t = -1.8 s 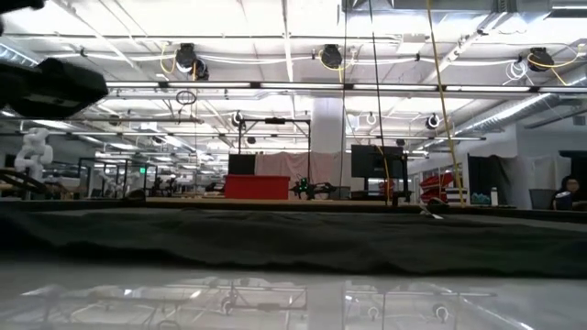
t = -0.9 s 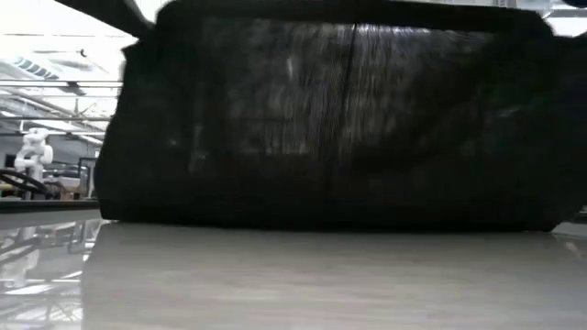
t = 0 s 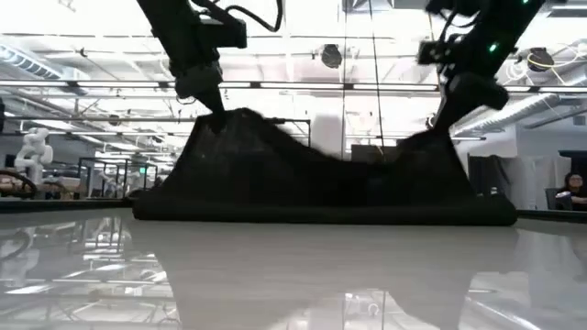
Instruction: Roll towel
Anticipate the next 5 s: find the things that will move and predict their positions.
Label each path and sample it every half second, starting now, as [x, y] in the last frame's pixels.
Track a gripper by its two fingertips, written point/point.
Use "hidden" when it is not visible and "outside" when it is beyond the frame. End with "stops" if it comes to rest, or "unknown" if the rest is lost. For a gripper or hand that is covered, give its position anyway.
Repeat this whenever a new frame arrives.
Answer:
dark green towel: [316, 185] [327, 200] [326, 209] stops
robot's left gripper: [223, 112]/[223, 112] [225, 147]/[225, 148] [205, 157]/[203, 166] [168, 183]/[158, 187] [165, 192]/[155, 195] [158, 200]/[148, 202] [153, 207]/[143, 211] [164, 206]/[155, 210] [154, 203]/[143, 204] [179, 201]/[170, 202] [170, 217]/[161, 219]
robot's right gripper: [437, 130]/[437, 130] [431, 156]/[431, 155] [447, 160]/[447, 158] [466, 138]/[458, 144] [477, 161]/[469, 166] [492, 200]/[483, 203] [474, 206]/[473, 206] [473, 206]/[473, 206] stops

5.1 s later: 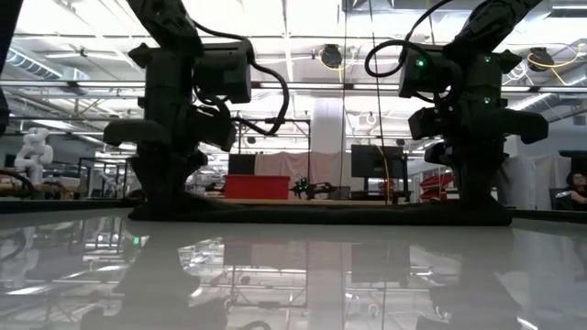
dark green towel: [323, 213] [325, 202] [338, 153] [354, 112] [351, 134] [356, 202] [358, 217] [359, 217] [350, 209] [331, 203] [321, 213]
robot's left gripper: [170, 218]/[163, 219] [171, 190]/[171, 190] [208, 89]/[208, 89] [232, 53]/[232, 53] [228, 72]/[228, 72] [173, 149]/[156, 153] [191, 172]/[174, 177] [179, 208]/[165, 212] [178, 199]/[176, 199] [181, 130]/[181, 130] [120, 219]/[120, 219]
robot's right gripper: [470, 205]/[470, 205] [480, 202]/[480, 202] [455, 105]/[455, 105] [428, 41]/[428, 41] [449, 66]/[448, 66] [522, 109]/[500, 120] [499, 96]/[478, 107] [499, 107]/[477, 118] [496, 105]/[475, 116] [483, 109]/[463, 118] [453, 90]/[436, 100]

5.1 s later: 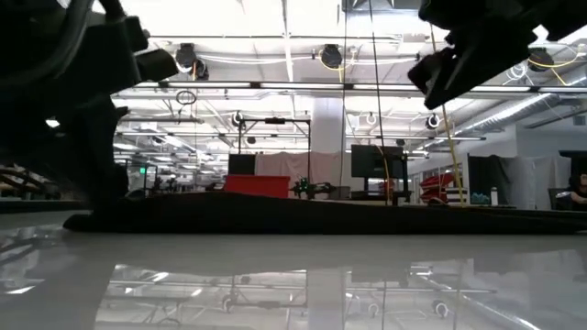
dark green towel: [319, 215] [306, 214] [293, 214] [283, 214] [279, 215] [278, 216] [289, 217] [303, 218] stops
robot's left gripper: [123, 212]/[123, 212] [103, 200]/[103, 200] [85, 194]/[85, 194] [72, 196]/[72, 196] [62, 200]/[62, 200] [40, 205]/[40, 205] [42, 194]/[17, 210] [122, 64]/[112, 77] [180, 141]/[182, 144] [191, 184]/[195, 183] [191, 215]/[193, 215]
robot's right gripper: [448, 96]/[431, 106] [460, 187]/[443, 190] [429, 182]/[414, 185] [360, 149]/[352, 152] [405, 196]/[400, 195] [431, 224]/[427, 222] [454, 230]/[452, 230] [444, 193]/[440, 193] [462, 189]/[449, 191] [465, 181]/[450, 184] [467, 182]/[452, 184]

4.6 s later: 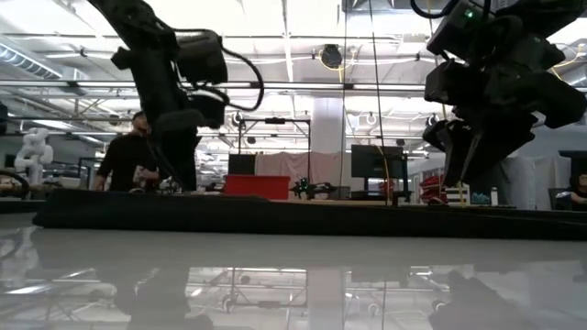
dark green towel: [303, 218] [303, 218] [303, 218] [262, 211] [237, 212] [205, 192] [156, 149] [160, 188] [183, 202] [188, 204] [188, 204]
robot's left gripper: [189, 191]/[193, 190] [191, 217]/[192, 216] [194, 213]/[194, 213] [165, 153]/[165, 152] [105, 185]/[105, 185] [109, 148]/[109, 147] outside outside [26, 101]/[25, 100] [32, 105]/[31, 104] [34, 105]/[33, 104]
robot's right gripper: [465, 181]/[450, 184] [467, 182]/[452, 184] [469, 183]/[453, 185] [473, 185]/[457, 187] [471, 183]/[455, 185] [471, 208]/[449, 209] [477, 206]/[452, 207] [477, 206]/[452, 207] [463, 194]/[438, 196] [461, 207]/[436, 202] [443, 228]/[431, 225]

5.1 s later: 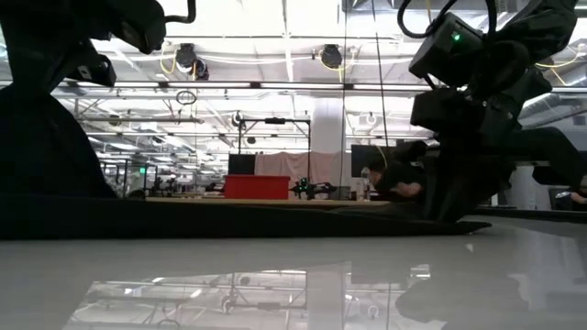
dark green towel: [188, 204] [188, 204] [188, 204] [188, 204] [188, 204] [195, 204] [216, 190] [231, 175] [208, 202] [202, 209] [202, 209]
robot's left gripper: [34, 105]/[33, 104] [34, 105]/[34, 104] [35, 105]/[34, 104] [38, 104]/[37, 103] [40, 106]/[39, 105] [40, 106]/[39, 105] [28, 108]/[27, 108] [30, 110]/[29, 110] [42, 114]/[41, 113] [48, 117]/[47, 116] [50, 117]/[49, 116]
robot's right gripper: [443, 226]/[434, 224] [460, 226]/[447, 224] [456, 217]/[440, 215] [446, 218]/[440, 217] [449, 221]/[437, 219] [448, 217]/[446, 217] [453, 149]/[452, 149] [473, 134]/[471, 135] [466, 128]/[452, 132] [462, 201]/[444, 200] [449, 226]/[439, 224]

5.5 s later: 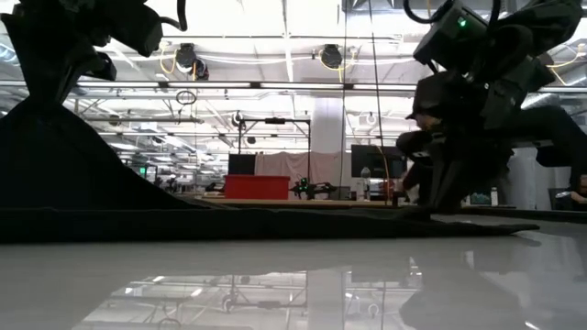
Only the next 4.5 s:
dark green towel: [202, 209] [225, 206] [234, 160] [231, 179] [231, 197] [243, 215] [259, 226] [263, 226] [268, 226] [289, 225]
robot's left gripper: [50, 117]/[49, 116] [50, 113]/[49, 113] outside [8, 50]/[7, 49] [11, 122]/[9, 121] [48, 162]/[47, 162] [60, 167]/[53, 172] [130, 161]/[118, 157] [171, 211]/[162, 214] [223, 214]/[215, 222]
robot's right gripper: [438, 209]/[437, 208] [431, 162]/[431, 162] [443, 64]/[443, 64] [444, 89]/[444, 89] [405, 156]/[405, 156] [387, 191]/[386, 191] [384, 193]/[379, 193] [430, 177]/[411, 185] [499, 214]/[473, 219] [547, 232]/[513, 239]

